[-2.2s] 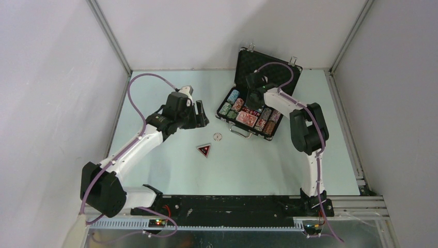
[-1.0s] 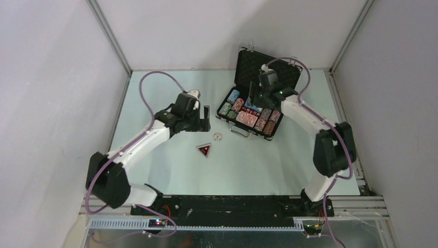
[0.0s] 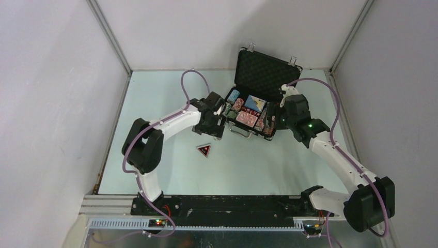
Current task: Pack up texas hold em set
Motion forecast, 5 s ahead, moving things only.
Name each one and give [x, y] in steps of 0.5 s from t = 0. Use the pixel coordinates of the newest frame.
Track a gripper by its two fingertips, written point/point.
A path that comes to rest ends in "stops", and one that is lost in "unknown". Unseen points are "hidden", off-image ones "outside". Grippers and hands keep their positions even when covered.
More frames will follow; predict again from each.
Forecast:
red and white poker chip: [218, 136] [218, 136] [218, 136] [217, 137] [214, 138] [212, 139] hidden hidden hidden [222, 127] [222, 128]
robot's left gripper: [202, 134]/[219, 138] [207, 133]/[223, 137] [209, 136]/[222, 140] [214, 137]/[222, 139] [215, 137]/[221, 139] [211, 138]/[217, 141] [224, 134]/[229, 137] [231, 136]/[234, 138] [215, 129]/[228, 134] [213, 123]/[226, 128] [213, 124]/[225, 128]
robot's right gripper: [264, 120]/[280, 120] [265, 120]/[280, 120] [267, 120]/[281, 119] [267, 120]/[281, 119] [264, 120]/[278, 119] [254, 131]/[263, 132] [242, 129]/[246, 132] [234, 127]/[237, 129] [244, 124]/[249, 126] [250, 121]/[255, 122] [253, 119]/[258, 120]

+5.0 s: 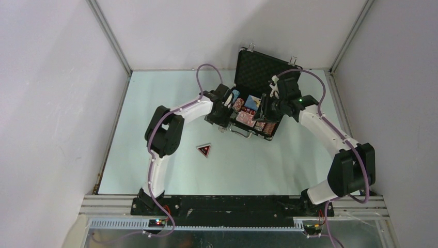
red and white poker chip: [222, 128] [220, 132] [217, 135] [215, 138] [214, 139] [214, 139] [214, 139] [214, 139] [215, 139] [227, 138] hidden
robot's left gripper: [213, 124]/[225, 128] [213, 129]/[221, 133] [206, 136]/[216, 140] [207, 128]/[223, 135] [209, 126]/[222, 133] [210, 131]/[223, 138] [211, 135]/[220, 140] [212, 137]/[218, 140] [212, 136]/[218, 139] [230, 133]/[234, 137] [233, 134]/[238, 138]
robot's right gripper: [253, 119]/[258, 120] [253, 120]/[258, 121] [253, 118]/[258, 120] [252, 117]/[260, 119] [254, 116]/[262, 118] [257, 116]/[265, 118] [259, 114]/[267, 116] [259, 113]/[266, 115] [253, 120]/[259, 122] [240, 130]/[245, 132] [236, 132]/[239, 134]

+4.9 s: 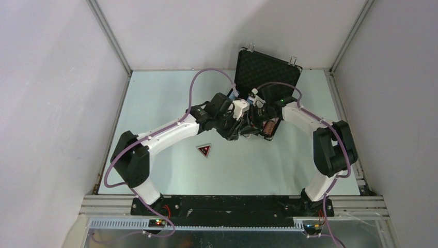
robot's left gripper: [233, 134]/[238, 138] [235, 133]/[239, 138] [232, 129]/[243, 139] [220, 125]/[233, 134] [213, 121]/[228, 129] [212, 121]/[226, 129] [213, 122]/[227, 131] [213, 123]/[227, 131] [213, 123]/[226, 131] [206, 122]/[223, 129] [194, 141]/[211, 148]
robot's right gripper: [236, 132]/[240, 134] [235, 134]/[237, 135] [240, 130]/[240, 130] [253, 123]/[253, 123] [255, 127]/[255, 127] [257, 128]/[257, 128] [258, 127]/[258, 127] [258, 124]/[258, 124] [258, 127]/[258, 127] [256, 129]/[260, 124] [247, 123]/[262, 112]

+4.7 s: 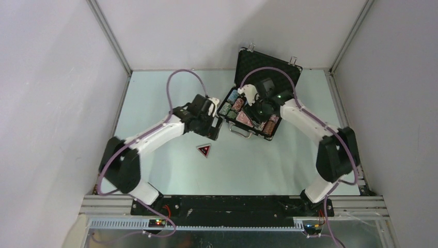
red and black triangular marker: [205, 149] [205, 149] [205, 149] [204, 150] [207, 144] [216, 132] [236, 113] [253, 99] [255, 104] stops
robot's left gripper: [200, 130]/[217, 137] [194, 143]/[211, 149] [196, 144]/[211, 149] [194, 146]/[209, 151] [197, 146]/[208, 150] [211, 127]/[222, 129] [237, 100]/[248, 100] [247, 96]/[258, 95] [237, 101]/[254, 101] [210, 105]/[228, 107] [198, 113]/[217, 116]
robot's right gripper: [252, 124]/[259, 117] [249, 126]/[265, 116] [249, 122]/[265, 112] [250, 121]/[266, 111] [251, 119]/[268, 109] [261, 114]/[279, 106] [266, 111]/[286, 105] [268, 109]/[288, 105] [272, 104]/[292, 105] [267, 100]/[271, 101] [258, 91]/[258, 91]

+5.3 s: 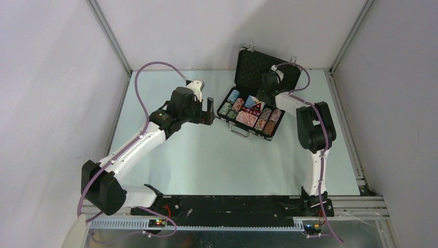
black hinged poker case: [259, 93] [259, 93] [259, 93] [259, 93] [259, 93] [259, 93] [259, 94] [259, 94] [252, 110] stops
robot's left gripper: [195, 112]/[214, 116] [194, 110]/[213, 113] [195, 109]/[214, 113] [195, 110]/[213, 114] [195, 110]/[213, 114] [188, 109]/[208, 112] [179, 117]/[198, 115] [177, 119]/[196, 117] [179, 119]/[198, 116] [192, 119]/[210, 118] [199, 119]/[217, 120]
robot's right gripper: [259, 97]/[259, 97] [259, 97]/[259, 97] [259, 85]/[259, 85] [261, 101]/[261, 101] [261, 98]/[262, 98] [276, 105]/[282, 106] [308, 88]/[312, 92] [293, 54]/[295, 56] [266, 96]/[268, 97] [265, 110]/[269, 110] [260, 120]/[280, 117]

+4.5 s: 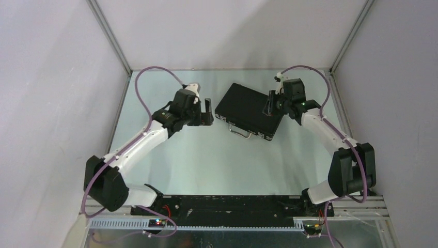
robot's left gripper: [194, 119]/[212, 119] [199, 119]/[217, 120] [197, 116]/[215, 117] [198, 116]/[217, 119] [211, 117]/[217, 117] [216, 121]/[219, 121] [219, 109]/[219, 109] [219, 130]/[219, 130] [218, 126]/[218, 126] [222, 123]/[222, 123] [222, 116]/[222, 116]
robot's right gripper: [265, 111]/[268, 111] [261, 117]/[280, 114] [259, 106]/[279, 105] [258, 120]/[277, 118] [257, 120]/[276, 118] [256, 122]/[274, 120] [256, 122]/[274, 120] [256, 122]/[274, 120] [256, 123]/[275, 121] [257, 123]/[275, 121] [258, 127]/[266, 125]

